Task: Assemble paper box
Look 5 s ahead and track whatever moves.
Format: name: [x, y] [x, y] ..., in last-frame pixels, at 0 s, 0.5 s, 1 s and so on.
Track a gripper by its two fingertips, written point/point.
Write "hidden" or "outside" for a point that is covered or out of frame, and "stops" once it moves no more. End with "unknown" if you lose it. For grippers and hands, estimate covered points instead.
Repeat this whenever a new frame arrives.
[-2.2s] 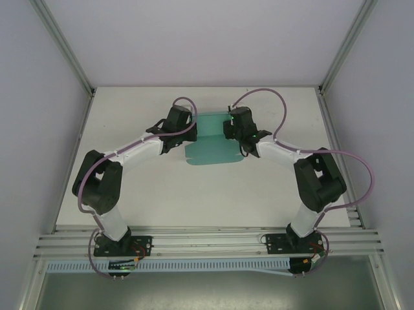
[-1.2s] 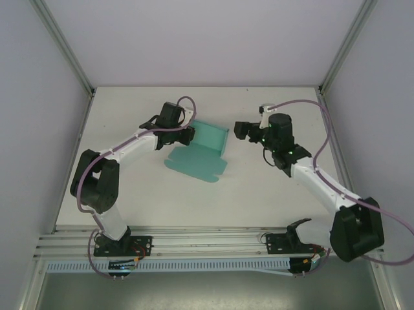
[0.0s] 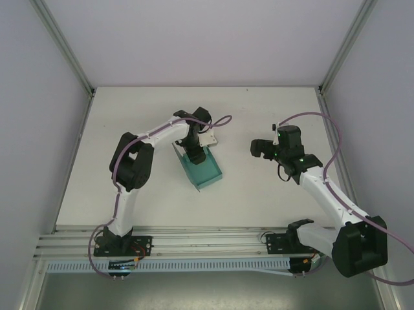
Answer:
teal paper box: [200, 167] [200, 168] [199, 162] [197, 157] [200, 143] [206, 134] [206, 132] [205, 132] [203, 132] stops
robot's left gripper: [194, 151]/[199, 160] [196, 138]/[203, 149] [193, 146]/[197, 152] [194, 148]/[194, 149] [190, 118]/[190, 118] [190, 110]/[190, 110] [189, 109]/[190, 109] [184, 110]/[184, 110] [178, 111]/[179, 111] [180, 112]/[180, 112] [184, 114]/[185, 114]
robot's right gripper: [255, 142]/[277, 142] [251, 144]/[273, 145] [250, 146]/[271, 146] [250, 149]/[271, 149] [239, 141]/[259, 143] [218, 118]/[231, 120] [221, 119]/[226, 120] [220, 119]/[221, 119] [217, 118]/[218, 118] [220, 117]/[221, 118] [209, 112]/[224, 114]

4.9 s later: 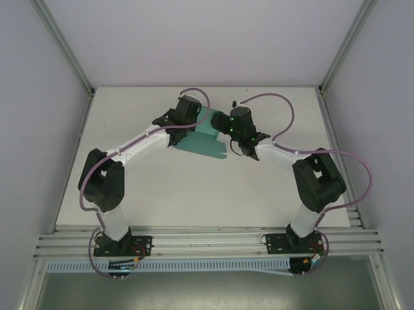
teal paper box: [202, 132] [200, 142] [200, 161] [200, 164] [201, 167] [201, 170] [197, 165] [193, 160] [198, 153] [203, 147] [207, 142]
robot's left gripper: [184, 112]/[184, 112] [188, 119]/[188, 119] [204, 141]/[204, 141] [204, 154]/[205, 158] [206, 136]/[213, 156] [145, 117]/[167, 115] [136, 140]/[157, 134] [126, 134]/[149, 128] [130, 132]/[152, 126] [160, 129]/[177, 135] [177, 116]/[187, 130]
robot's right gripper: [214, 114]/[226, 117] [217, 115]/[236, 117] [260, 129]/[280, 137] [263, 133]/[283, 142] [254, 138]/[275, 142] [212, 143]/[220, 123] [201, 156]/[198, 142] [203, 150]/[203, 150] [224, 153]/[225, 153] [215, 148]/[231, 147] [224, 126]/[239, 111]

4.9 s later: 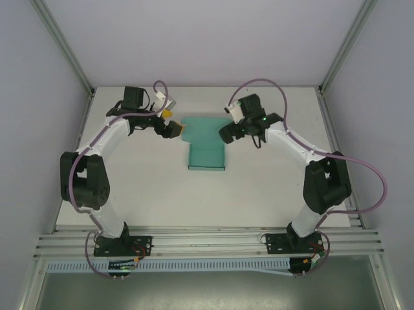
teal paper box: [207, 142] [208, 142] [208, 139] [203, 127] [205, 122] [206, 125] [205, 132] [204, 138] [202, 145] stops
robot's left gripper: [173, 114]/[184, 127] [184, 124]/[187, 132] [190, 129]/[190, 129] [185, 110]/[185, 110] [188, 108]/[188, 108] [191, 112]/[191, 112] [190, 127]/[192, 127] [174, 135]/[194, 133] [168, 135]/[185, 126] [180, 148]/[191, 141] [184, 148]/[190, 144]
robot's right gripper: [223, 131]/[240, 118] [224, 129]/[229, 120] [228, 127]/[228, 127] [222, 115]/[223, 115] [220, 108]/[220, 108] [220, 115]/[220, 115] [223, 126]/[223, 126] [227, 133]/[227, 133] [221, 138]/[221, 138] [218, 147]/[223, 146] [220, 158]/[237, 152]

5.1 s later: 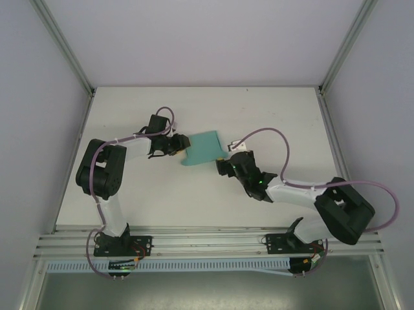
teal paper box: [203, 148] [203, 150] [200, 148] [197, 147] [195, 146] [197, 147] [194, 146] [200, 143] [209, 134] stops
robot's left gripper: [185, 147]/[190, 144] [186, 146]/[188, 145] [182, 147]/[183, 146] [182, 147]/[182, 147] [182, 150]/[182, 149] [182, 148]/[183, 148] [181, 140]/[182, 139] [188, 130]/[201, 141] [198, 134]/[208, 155] [197, 124]/[208, 144] [199, 124]/[207, 139]
robot's right gripper: [220, 156]/[240, 150] [225, 140]/[245, 141] [213, 137]/[227, 144] [210, 134]/[221, 141] [206, 132]/[216, 139] [202, 129]/[210, 134] [201, 134]/[206, 136] [210, 133]/[213, 136] [221, 123]/[223, 128] stops

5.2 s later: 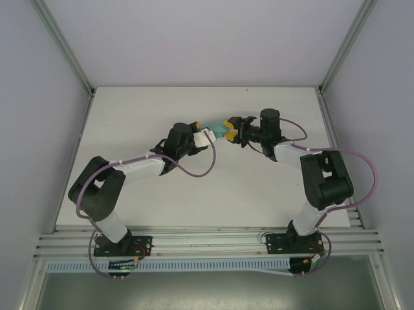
teal paper box: [211, 132] [209, 137] [206, 146] [203, 154] stops
robot's left gripper: [200, 125]/[205, 137] [198, 133]/[202, 143] [201, 145]/[202, 156] [198, 149]/[199, 159] [199, 148]/[200, 158] [198, 148]/[200, 157] [199, 148]/[201, 157] [199, 147]/[201, 157] [201, 147]/[203, 157] [201, 147]/[204, 157] [198, 136]/[206, 155]
robot's right gripper: [223, 121]/[223, 129] [230, 114]/[232, 133] [239, 127]/[255, 124] [224, 145]/[233, 138] [220, 141]/[225, 136] [219, 137]/[219, 137] [219, 139]/[219, 139] [220, 142]/[220, 142] stops

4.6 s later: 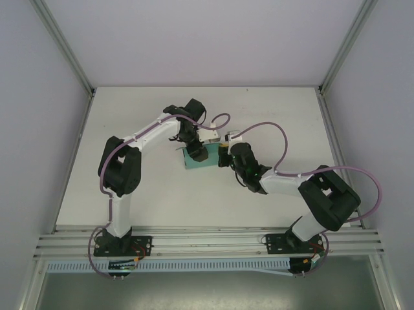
robot's left gripper: [201, 146]/[205, 157] [194, 132]/[204, 151] [174, 135]/[181, 144] [178, 139]/[183, 145] [177, 144]/[180, 147] [180, 145]/[181, 145] [182, 149]/[183, 149] [183, 149]/[183, 149] [184, 152]/[184, 152] [186, 150]/[186, 150] [190, 150]/[190, 150]
robot's right gripper: [220, 145]/[220, 145] [221, 142]/[221, 142] [219, 143]/[219, 143] [219, 143]/[219, 143] [218, 143]/[218, 143] [218, 143]/[218, 143] [218, 147]/[218, 147] [218, 146]/[218, 146] [219, 147]/[219, 147] [212, 151]/[223, 149] [212, 135]/[235, 132]

